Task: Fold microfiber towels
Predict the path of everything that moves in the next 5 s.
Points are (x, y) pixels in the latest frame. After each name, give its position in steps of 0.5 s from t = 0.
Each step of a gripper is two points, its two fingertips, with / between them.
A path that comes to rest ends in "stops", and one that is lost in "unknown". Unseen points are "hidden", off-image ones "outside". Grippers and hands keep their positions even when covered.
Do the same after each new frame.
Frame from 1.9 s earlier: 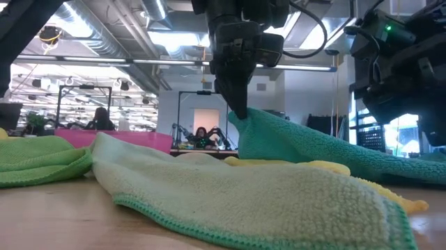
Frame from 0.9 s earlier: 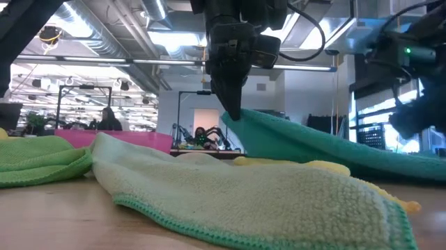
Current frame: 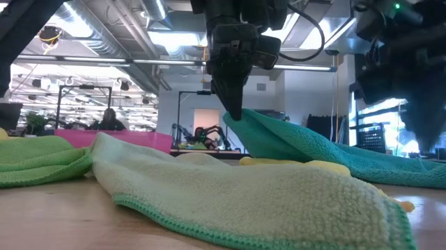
teal microfiber towel: (331, 154) (331, 154) (331, 154) (331, 154) (331, 154) (331, 154) (334, 154) (355, 135) (367, 131) (377, 139) (378, 147)
robot's left gripper: (236, 119)/(236, 119) (238, 119)/(238, 119) (238, 119)/(238, 119) (238, 119)/(238, 119) (234, 119)/(234, 119) (234, 119)/(234, 119) (234, 119)/(234, 119) (236, 118)/(236, 118) (264, 108)/(264, 108) (300, 106)/(300, 106) (310, 118)/(310, 118)
robot's right gripper: (429, 143)/(432, 155) (412, 150)/(424, 162) (425, 155)/(431, 166) (420, 161)/(422, 173) (410, 163)/(413, 176) (414, 168)/(415, 175) outside outside outside outside outside

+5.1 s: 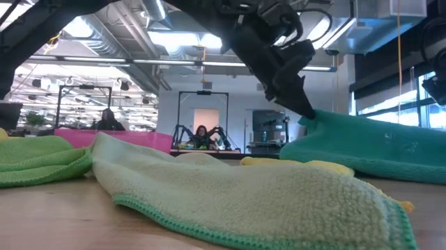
teal microfiber towel: (378, 149) (379, 149) (380, 150) (379, 155) (376, 167) (376, 167) (376, 167) (375, 167) (370, 168) (360, 170) (355, 171)
pale green towel with green trim: (247, 194) (247, 194) (247, 194) (247, 194) (247, 194) (247, 194) (247, 194) (247, 194) (219, 194) (100, 172) (48, 137)
yellow microfiber towel: (322, 179) (322, 179) (322, 179) (322, 179) (322, 179) (322, 179) (322, 179) (321, 179) (305, 183) (184, 179) (66, 163)
robot's left gripper: (313, 116)/(313, 116) (315, 124)/(315, 124) (318, 120)/(318, 120) (318, 119)/(318, 119) (309, 124)/(310, 125) (279, 111)/(280, 111) (264, 101)/(264, 99) (283, 131)/(285, 130) (231, 191)/(232, 191) (135, 180)/(133, 181) (20, 162)/(16, 163)
robot's right gripper: outside outside outside outside outside outside (403, 135)/(410, 141) (379, 141)/(385, 145) (402, 172)/(409, 174) (389, 173)/(396, 176) (390, 172)/(395, 176)

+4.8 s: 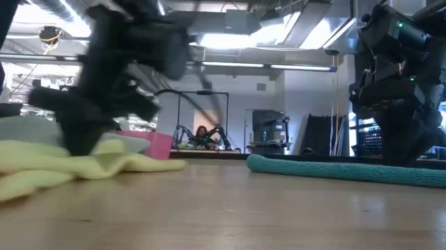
teal microfiber towel: (355, 171) (354, 171) (348, 172) (336, 172) (293, 172) (244, 172) stops
pale green towel with green trim: (52, 139) (41, 134) stops
yellow microfiber towel: (73, 165) (56, 160) (52, 159) stops
robot's left gripper: (68, 172)/(65, 173) (17, 144)/(16, 144) (70, 115)/(70, 115) (82, 107)/(82, 106) (91, 78)/(91, 78) (91, 71)/(92, 70) (142, 53)/(143, 52) (171, 103)/(173, 97) (174, 105)/(176, 99) stops
robot's right gripper: (389, 172)/(394, 176) (387, 170)/(391, 174) (330, 144)/(334, 149) (288, 171)/(294, 174) (200, 168)/(207, 173) (187, 162)/(192, 166) (247, 96)/(247, 104) (320, 125)/(314, 142) (311, 150)/(313, 162) (316, 152)/(318, 165) (318, 159)/(319, 170)

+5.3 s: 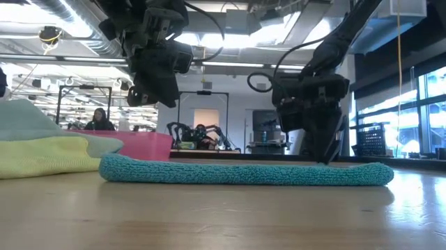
teal microfiber towel: (246, 172) (246, 172) (245, 172) (248, 170) (253, 167) (259, 161) (265, 156) stops
robot's left gripper: (173, 105)/(176, 99) (173, 105)/(176, 99) (177, 105)/(180, 98) (204, 92)/(206, 86) (220, 74)/(221, 67) (251, 89)/(252, 81) (277, 105)/(279, 95) (270, 123)/(272, 114) (235, 146)/(235, 137) (195, 154)/(194, 144) (175, 159)/(174, 154)
robot's right gripper: (320, 155)/(321, 168) (321, 160)/(320, 172) (320, 163)/(320, 170) (319, 162)/(319, 163) (301, 118)/(301, 118) (307, 108)/(306, 109) (316, 110)/(315, 111) (305, 98)/(305, 98) (319, 104)/(319, 105) (322, 109)/(322, 110) (326, 115)/(326, 115)

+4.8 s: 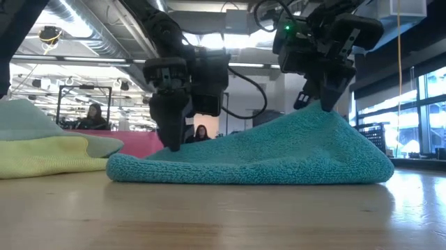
teal microfiber towel: (265, 153) (266, 155) (270, 160) (268, 162) (267, 163) (264, 164) (262, 167) (259, 168) stops
robot's left gripper: (176, 160)/(174, 151) (170, 156)/(170, 156) (196, 139)/(196, 139) (184, 143)/(184, 143) (193, 152)/(193, 152) (189, 153)/(189, 153) (192, 157)/(192, 157) (189, 156)/(189, 156) (187, 157)/(187, 157) (178, 159)/(178, 159) (157, 162)/(156, 159)
robot's right gripper: (326, 111)/(326, 112) (326, 117)/(326, 117) (333, 129)/(332, 129) (327, 128)/(327, 129) (342, 144)/(342, 144) (321, 144)/(320, 145) (319, 145)/(318, 146) (317, 144)/(315, 147) (305, 163)/(303, 165) (307, 177)/(306, 178) (307, 178)/(306, 179)

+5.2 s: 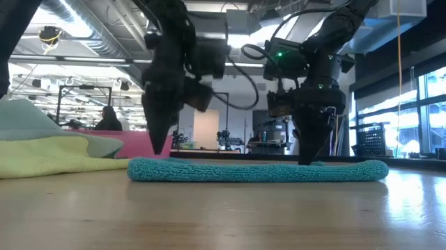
teal microfiber towel: (258, 171) (281, 170) (281, 170) (281, 170) (281, 170) (280, 170) (277, 169) (270, 162) (267, 158) (259, 154) (233, 155)
robot's left gripper: (157, 153)/(157, 149) (196, 111)/(202, 106) (243, 90)/(252, 81) (245, 88)/(255, 79) (244, 85)/(255, 74) (243, 86)/(253, 75) (249, 80)/(260, 68) (260, 77)/(269, 66) (269, 65)/(277, 51) (230, 95)/(233, 87) (193, 114)/(193, 109)
robot's right gripper: (309, 174)/(308, 175) (318, 135)/(317, 137) (384, 126)/(374, 134) (390, 126)/(373, 130) (395, 161)/(357, 161) (401, 186)/(366, 179) (381, 179)/(377, 178) (340, 141)/(339, 141) (353, 144)/(352, 145) (303, 123)/(301, 124) (248, 123)/(247, 126)

